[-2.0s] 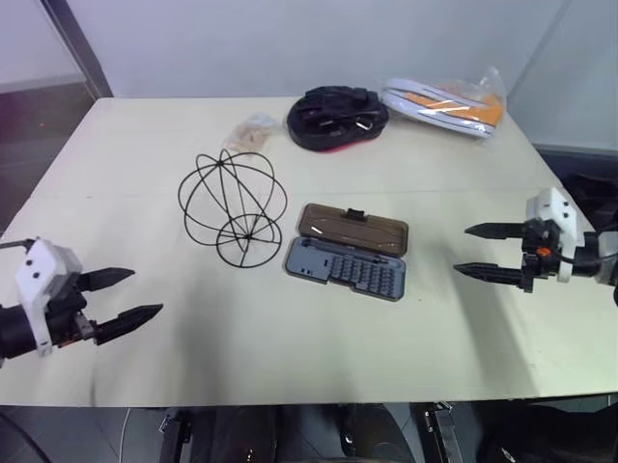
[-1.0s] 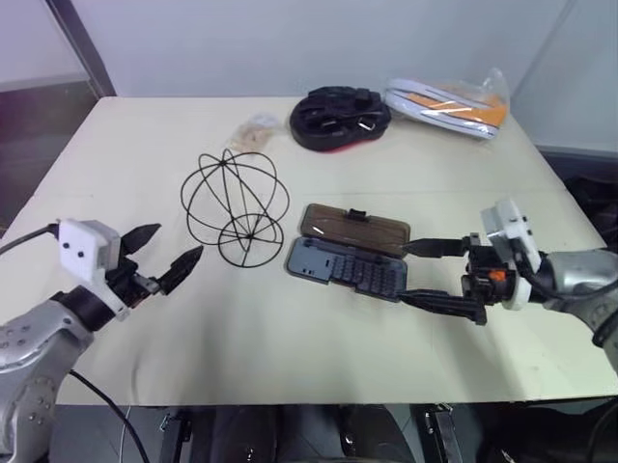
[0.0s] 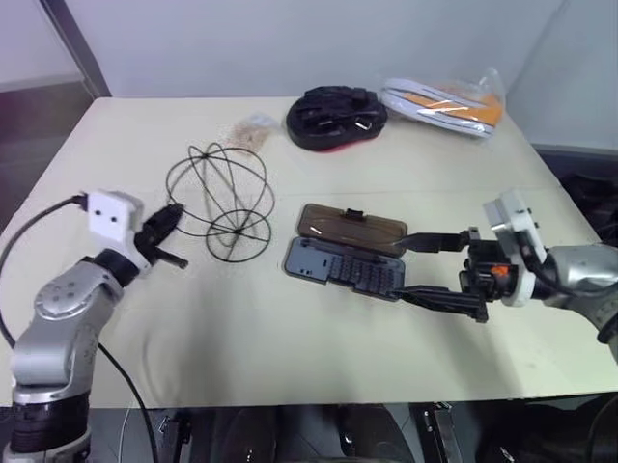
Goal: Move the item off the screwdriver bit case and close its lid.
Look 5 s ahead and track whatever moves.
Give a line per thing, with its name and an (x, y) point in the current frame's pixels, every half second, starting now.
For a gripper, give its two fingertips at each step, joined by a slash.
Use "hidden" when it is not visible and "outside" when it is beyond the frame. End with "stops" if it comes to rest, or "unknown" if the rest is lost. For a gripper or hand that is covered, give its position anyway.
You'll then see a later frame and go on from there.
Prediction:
black wire stand: (220, 202) (90, 212) (61, 221) (65, 220) (62, 219) (46, 220) (46, 220) (31, 229) (44, 229) stops
screwdriver bit case with tinted lid: (349, 252) (349, 252) (349, 252) (349, 252) (349, 252) (349, 252) (349, 252) (336, 248) (341, 248) (333, 250) (326, 246)
left gripper: (181, 205)/(183, 207) (32, 225)/(35, 228) (18, 234)/(22, 237) (67, 255)/(81, 269) (177, 246)/(199, 283) (269, 214)/(275, 253) (288, 192)/(291, 231) (291, 213)/(288, 258) (263, 205)/(265, 254) stops
right gripper: (392, 242)/(388, 291) (390, 221)/(383, 269) (389, 215)/(379, 260) (391, 216)/(384, 259) (405, 211)/(393, 249) (420, 202)/(397, 234) (410, 207)/(391, 245) (384, 194)/(370, 228) (377, 207)/(366, 231) (368, 218)/(367, 222) (368, 217)/(367, 221)

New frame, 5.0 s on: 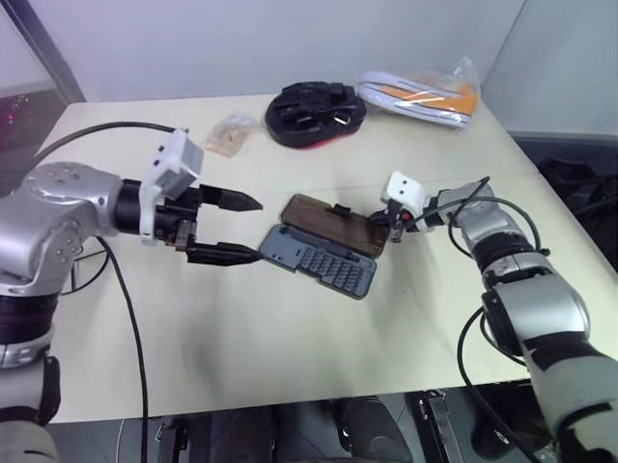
black wire stand: (44, 229) (44, 229) (44, 229) (44, 229) (44, 229) (46, 228) (54, 224) (57, 222) (61, 218) stops
screwdriver bit case with tinted lid: (326, 246) (310, 294) (305, 294) (305, 294) (305, 294) (308, 291) (311, 288) (313, 286) (316, 286) (315, 286) (317, 292)
left gripper: (263, 207)/(264, 256) (242, 257)/(239, 306) (261, 289)/(262, 312) (263, 316)/(263, 320) (267, 318)/(267, 322) (269, 317)/(269, 321) (270, 316)/(270, 320) (245, 284)/(258, 317) (226, 220)/(235, 232) (272, 228)/(272, 231) (280, 241)/(279, 245)
right gripper: (368, 217)/(367, 221) (334, 243)/(334, 246) (333, 246)/(333, 249) (334, 246)/(334, 249) (334, 246)/(334, 249) (335, 242)/(335, 245) (342, 238)/(342, 241) (347, 237)/(347, 240) (351, 237)/(351, 240) (349, 235)/(349, 238) (351, 223)/(349, 248)

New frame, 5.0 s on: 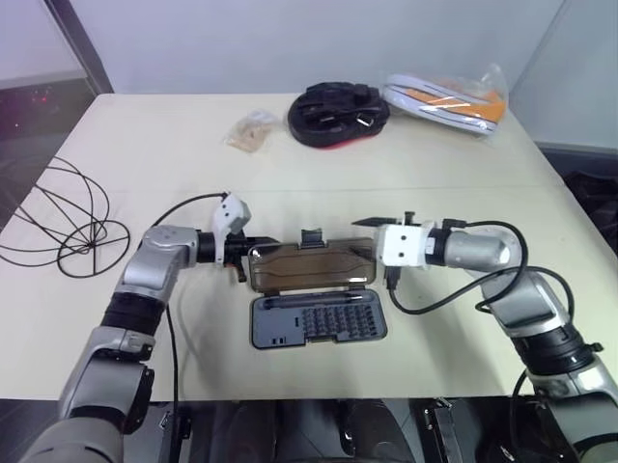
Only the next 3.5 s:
screwdriver bit case with tinted lid: (317, 292) (320, 294) (318, 303) (319, 310) (320, 317) (320, 317) (315, 313) (312, 313)
left gripper: (280, 241)/(279, 245) (293, 240)/(293, 244) (306, 253)/(305, 257) (317, 268)/(316, 271) (328, 282)/(326, 285) (326, 286)/(324, 289) (323, 286)/(320, 289) (320, 286)/(317, 288)
right gripper: (351, 223)/(349, 248) (411, 264)/(410, 308) (392, 304)/(393, 336) (355, 321)/(355, 339) (318, 339)/(318, 342) (329, 358)/(329, 362) (322, 344)/(322, 348) (318, 341)/(318, 345)

